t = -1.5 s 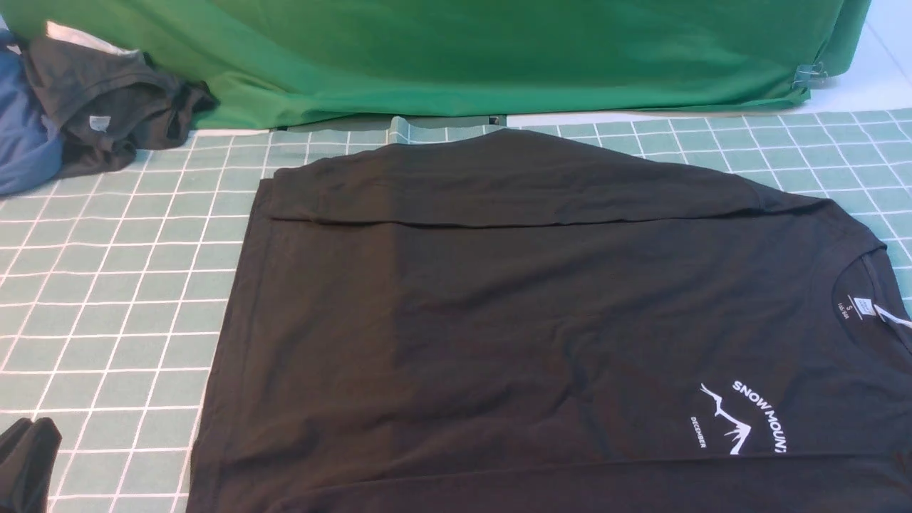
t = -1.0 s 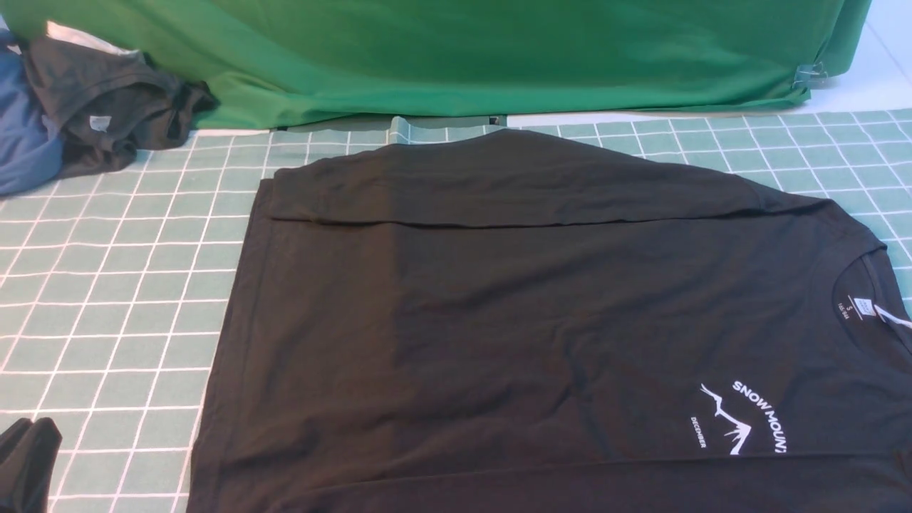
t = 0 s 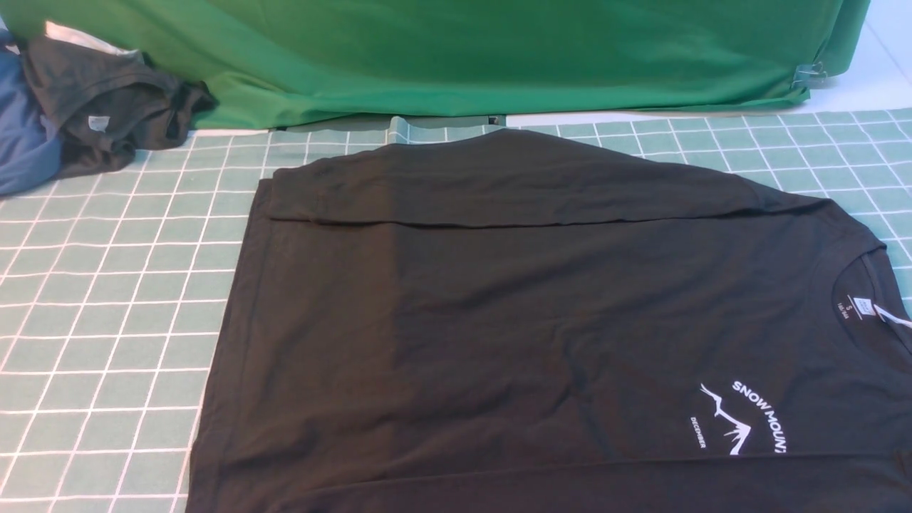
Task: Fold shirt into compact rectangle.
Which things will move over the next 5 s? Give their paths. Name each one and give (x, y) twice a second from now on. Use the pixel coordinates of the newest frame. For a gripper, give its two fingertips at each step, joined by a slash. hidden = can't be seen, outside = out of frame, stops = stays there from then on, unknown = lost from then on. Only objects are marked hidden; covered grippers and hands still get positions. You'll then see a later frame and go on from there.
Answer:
robot's left gripper: outside outside (186, 506)/(186, 506) outside outside outside (227, 371)/(227, 371) (208, 258)/(209, 258) (233, 257)/(236, 258) (198, 203)/(244, 208) (244, 173)/(279, 170)
robot's right gripper: outside outside outside (842, 320)/(846, 319) (812, 319)/(816, 318) (812, 318)/(817, 317) (811, 316)/(818, 314) stops

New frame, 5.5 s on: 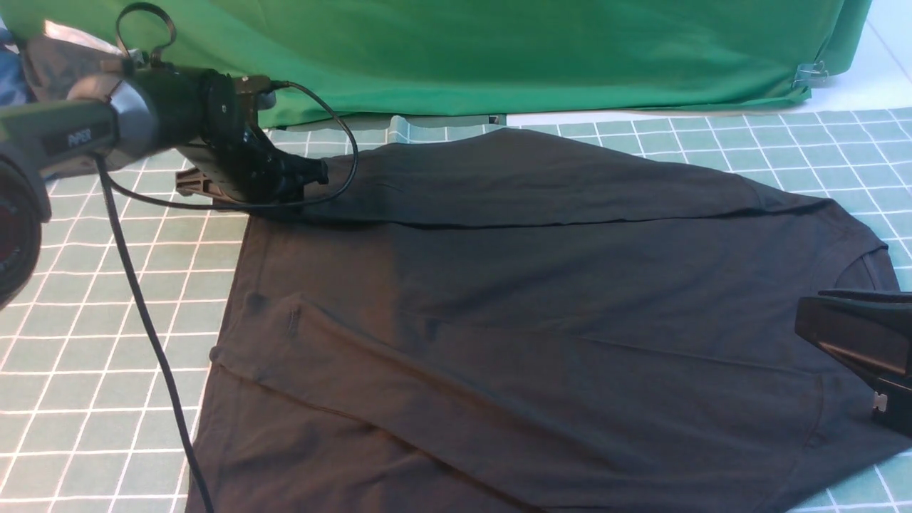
robot's left gripper: (265, 207)/(297, 205) (290, 201)/(292, 201) (280, 189)/(282, 189) (279, 191)/(282, 191) (269, 196)/(297, 197) (284, 194)/(286, 195) (278, 194)/(284, 194) (272, 194)/(302, 195) (288, 196)/(290, 196) (263, 153)/(265, 153) (268, 224)/(270, 224)
robot's right gripper: (808, 314)/(822, 309) (807, 315)/(823, 309) (806, 315)/(824, 308) (806, 315)/(824, 308) (806, 316)/(824, 309) (804, 319)/(825, 311) (804, 319)/(825, 311) (804, 319)/(825, 311) (804, 319)/(825, 311) (828, 303)/(840, 298) outside

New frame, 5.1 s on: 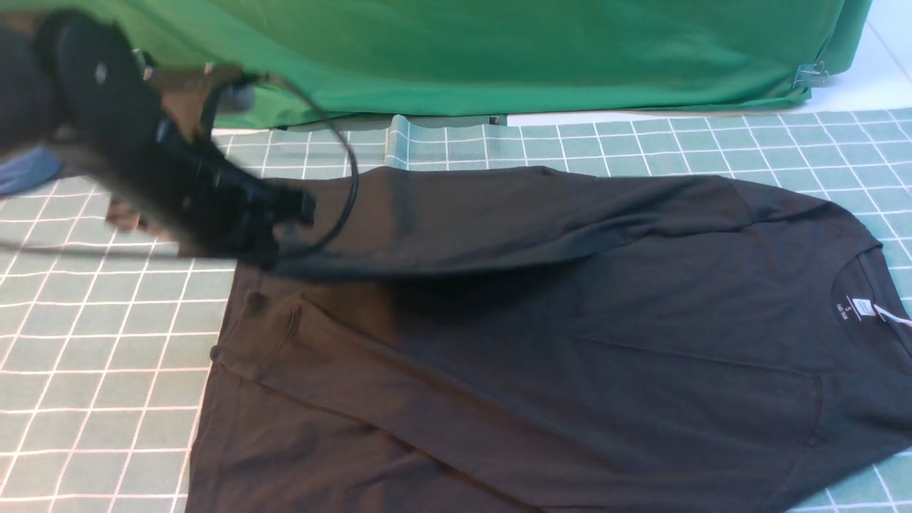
robot's left gripper: (262, 256)/(264, 256) (229, 344)/(230, 344) (216, 374)/(258, 371) outside outside outside outside outside outside outside outside
robot's right gripper: outside outside outside outside outside outside outside (869, 223)/(888, 218) (847, 199)/(866, 193) stops

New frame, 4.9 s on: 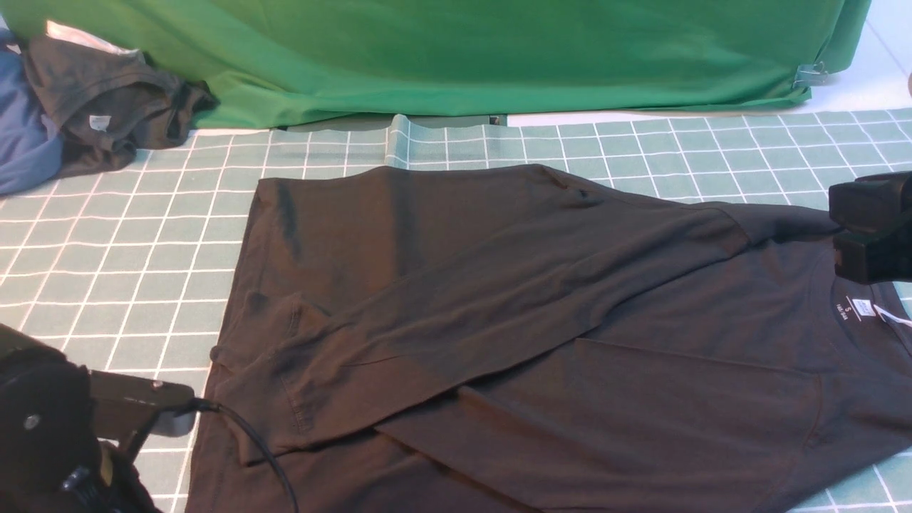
dark long-sleeve shirt: (536, 355) (536, 355) (536, 355) (533, 359) (527, 368) (524, 372) (529, 377) (536, 385) (543, 335) (535, 301) (529, 290)
robot's left gripper: outside outside outside outside outside outside outside outside (199, 300)/(200, 300) (230, 176)/(231, 176) (252, 188)/(254, 188)
robot's right gripper: (846, 199)/(866, 193) (846, 199)/(866, 193) (842, 193)/(864, 187) (860, 211)/(884, 203) (795, 419)/(807, 406) outside outside outside (738, 372)/(739, 368) (673, 216)/(675, 213) (616, 208)/(617, 206)

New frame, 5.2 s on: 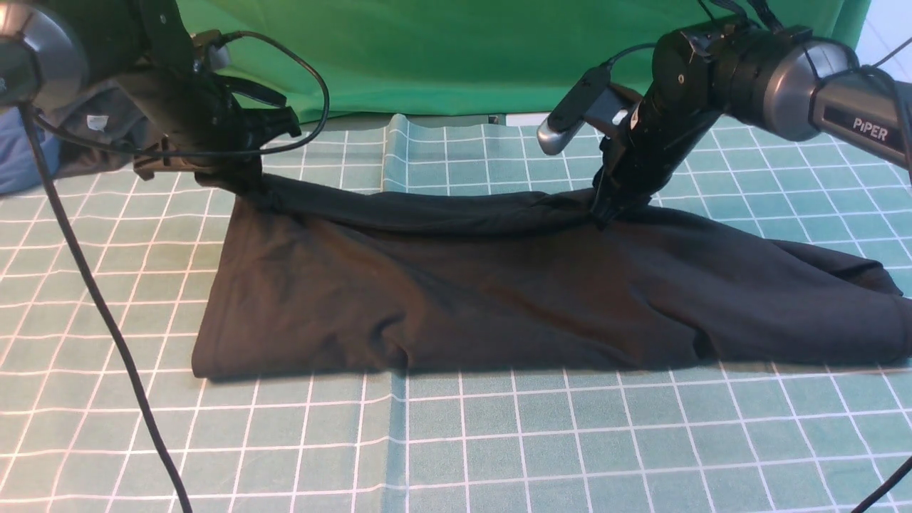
robot's left gripper: (252, 187)/(256, 186) (194, 157)/(220, 153) (431, 226)/(431, 226) (438, 246)/(438, 246) (366, 147)/(367, 147) (357, 204)/(358, 204) (308, 313)/(309, 313) stops
robot's right gripper: (605, 211)/(612, 201) (620, 142)/(639, 125) (661, 95)/(663, 94) (651, 99)/(653, 98) (699, 77)/(701, 76) (851, 215)/(878, 206) (785, 276)/(815, 268) (779, 284)/(801, 277) (809, 275)/(811, 275) (840, 224)/(842, 223) (829, 252)/(870, 240)

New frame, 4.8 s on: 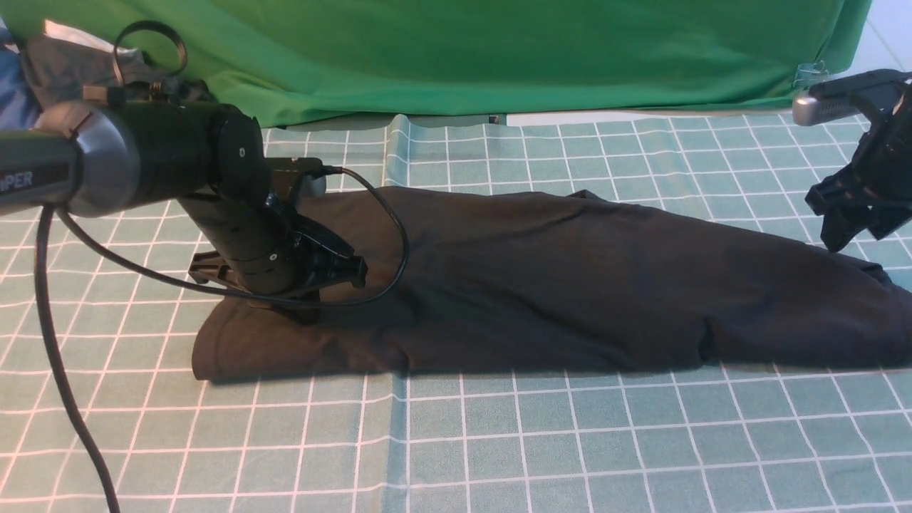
robot's left gripper: (310, 314)/(311, 314) (309, 317)/(309, 317) (311, 317)/(312, 318) (312, 315)/(313, 315) (282, 259)/(282, 259) (218, 303)/(225, 302) (202, 350)/(270, 345) (231, 346)/(232, 346) (180, 339)/(181, 339) (189, 344)/(254, 341) (246, 359)/(272, 357)
robot's right gripper: (831, 243)/(868, 233) (822, 290)/(850, 282) (851, 239)/(853, 238) (856, 236)/(879, 231) (898, 175)/outside (894, 219)/(896, 219) (853, 213)/(855, 213) (843, 219)/(845, 219) (857, 237)/(859, 237) (850, 233)/(854, 233) (848, 231)/(854, 231)

